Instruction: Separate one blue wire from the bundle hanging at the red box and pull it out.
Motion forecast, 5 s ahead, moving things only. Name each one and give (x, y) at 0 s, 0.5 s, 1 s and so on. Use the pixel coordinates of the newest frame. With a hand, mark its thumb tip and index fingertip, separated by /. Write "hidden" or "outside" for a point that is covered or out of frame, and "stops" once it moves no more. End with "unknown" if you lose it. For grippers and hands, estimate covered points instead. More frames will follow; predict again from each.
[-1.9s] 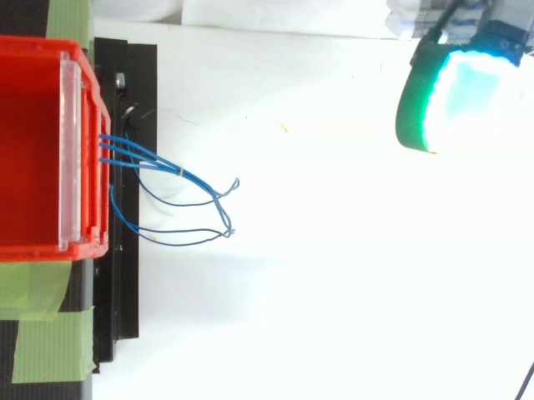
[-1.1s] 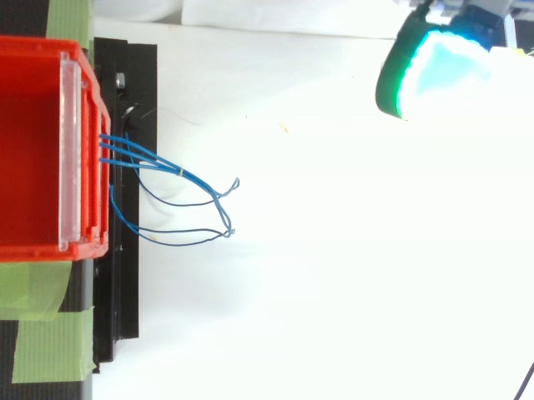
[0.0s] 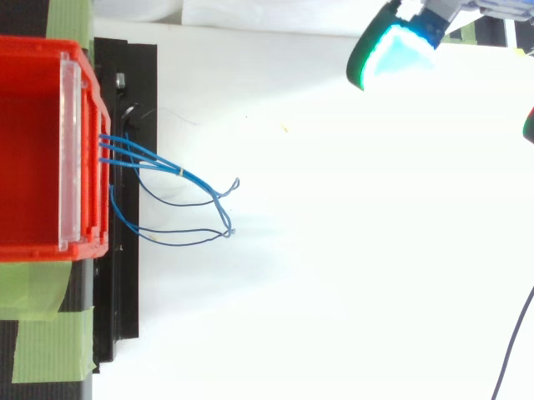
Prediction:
five-fingered robot hand: (522, 121)/(378, 83) (451, 137)/(335, 95) (394, 158)/(298, 111) (353, 177)/(263, 124) (315, 193)/(227, 135) (263, 209)/(177, 152) (233, 224)/(154, 166) (225, 231)/(156, 176) (213, 234)/(149, 178) (202, 234)/(142, 178) (198, 228)/(143, 177)

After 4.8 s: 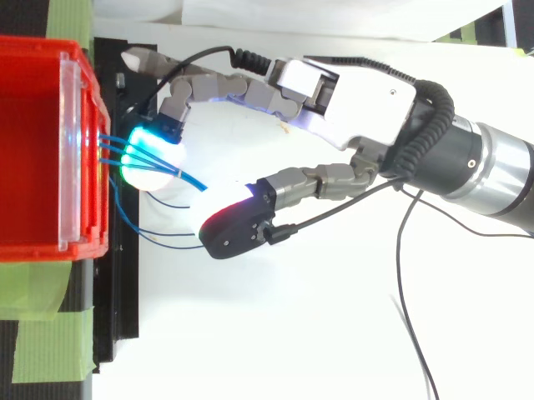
five-fingered robot hand: (199, 232)/(140, 177) (196, 224)/(146, 177) (192, 216)/(152, 176) (188, 209)/(156, 175) (184, 206)/(156, 173) (183, 201)/(157, 172) (189, 197)/(162, 169) (189, 197)/(162, 170) (185, 201)/(161, 173) (182, 206)/(159, 177) (181, 207)/(156, 178)

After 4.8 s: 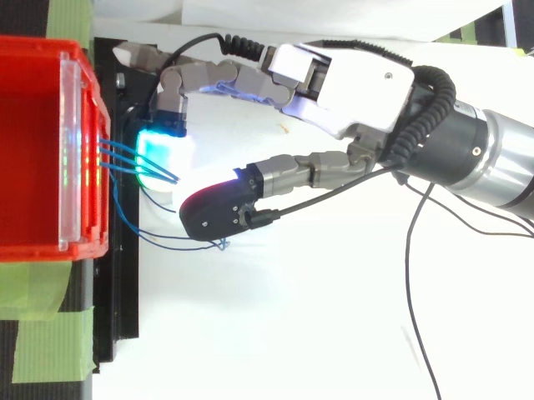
blue wire bundle: (174, 193) (174, 194) (174, 194) (174, 194) (175, 195) (179, 198) (187, 202) (195, 205) (198, 207) (195, 205) (192, 203)
five-fingered robot hand: (180, 208)/(158, 179) (181, 206)/(154, 177) (177, 204)/(153, 179) (172, 201)/(153, 183) (170, 199)/(154, 186) (172, 198)/(158, 188) (180, 202)/(165, 196) (188, 206)/(173, 204) (194, 208)/(179, 209) (197, 207)/(184, 210) (200, 205)/(188, 211)

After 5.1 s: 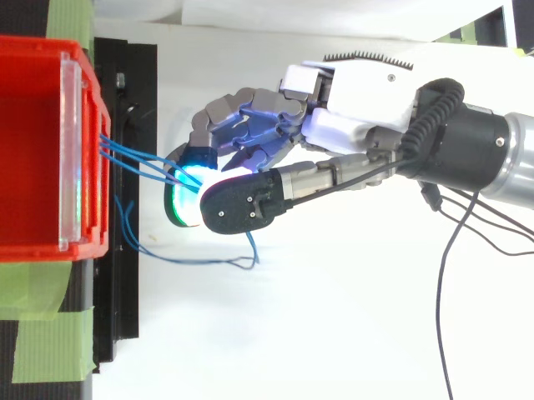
blue wire bundle: (192, 202) (223, 201) (222, 183) (221, 176) (222, 172) (231, 162) (249, 138) (257, 120) stops
five-fingered robot hand: (201, 205)/(189, 212) (200, 204)/(189, 211) (200, 205)/(189, 212) (201, 202)/(192, 211) (201, 197)/(196, 209) (219, 183)/(212, 197) (252, 144)/(240, 158) (264, 122)/(251, 123) (267, 133)/(253, 122) (266, 117)/(254, 122) (264, 94)/(256, 123)

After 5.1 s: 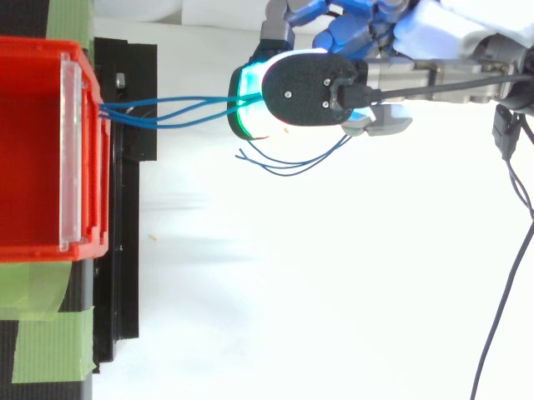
blue wire bundle: (259, 118) (258, 122) (255, 116) (256, 121) (258, 126) (257, 126) (254, 119) (254, 120) (253, 121) (252, 127) (250, 125)
five-fingered robot hand: (264, 89)/(257, 123) (262, 95)/(256, 123) (265, 112)/(259, 124) (265, 111)/(260, 125) (264, 109)/(261, 126) (264, 112)/(261, 127) (266, 121)/(261, 127) (271, 147)/(258, 124) (273, 152)/(256, 123) (269, 120)/(257, 124) (265, 117)/(256, 126)

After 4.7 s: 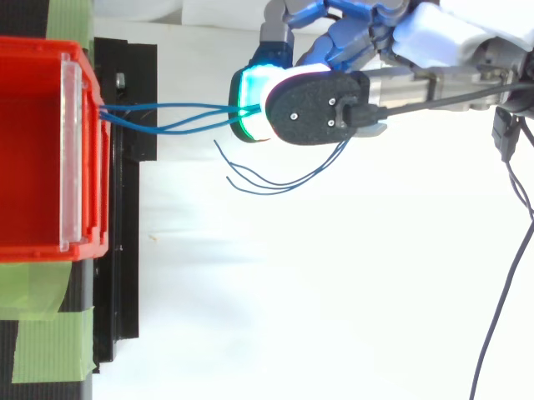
blue wire bundle: (252, 132) (249, 121) (251, 124) (252, 129) (252, 129) stops
five-fingered robot hand: (267, 108)/(257, 125) (264, 123)/(255, 127) (267, 139)/(252, 126) (267, 137)/(252, 127) (270, 141)/(251, 128) (270, 147)/(251, 129) (264, 145)/(249, 129) (267, 142)/(248, 129) (270, 139)/(247, 128) (265, 147)/(246, 131) (265, 149)/(243, 134)

